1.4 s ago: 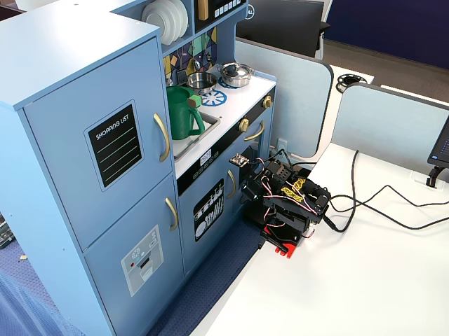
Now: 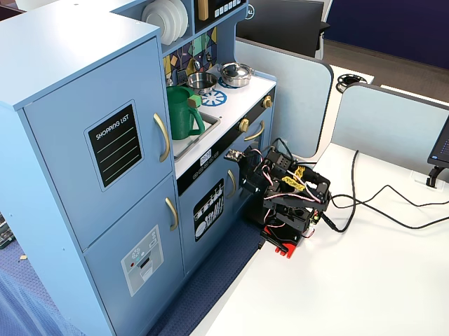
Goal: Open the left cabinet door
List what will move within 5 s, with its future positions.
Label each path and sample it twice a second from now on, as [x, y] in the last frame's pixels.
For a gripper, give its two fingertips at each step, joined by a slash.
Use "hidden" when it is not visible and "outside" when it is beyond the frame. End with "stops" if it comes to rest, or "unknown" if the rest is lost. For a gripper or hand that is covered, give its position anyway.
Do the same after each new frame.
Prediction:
blue cabinet door with shopping list: [109, 139] [109, 139] [109, 139] [109, 139] [109, 139] [113, 141] [120, 145] [123, 147] [123, 147] [124, 148] [130, 157]
black robot gripper: [240, 197]/[241, 195] [213, 173]/[214, 167] [194, 154]/[195, 147] [181, 152]/[182, 143] [170, 154]/[172, 142] [172, 161]/[173, 147] [183, 171]/[181, 155] [197, 166]/[194, 150] [193, 161]/[191, 144] [182, 162]/[182, 144] [187, 178]/[184, 159]

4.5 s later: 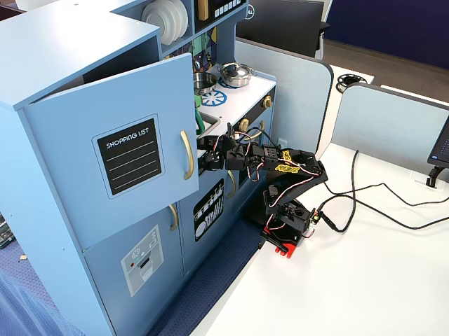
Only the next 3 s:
blue cabinet door with shopping list: [124, 148] [130, 157] [135, 164] stops
black robot gripper: [182, 162]/[182, 144] [187, 178]/[184, 159] [192, 189]/[188, 170] [197, 169]/[197, 153] [232, 195]/[232, 188] [237, 204]/[240, 199] [239, 202]/[242, 199]

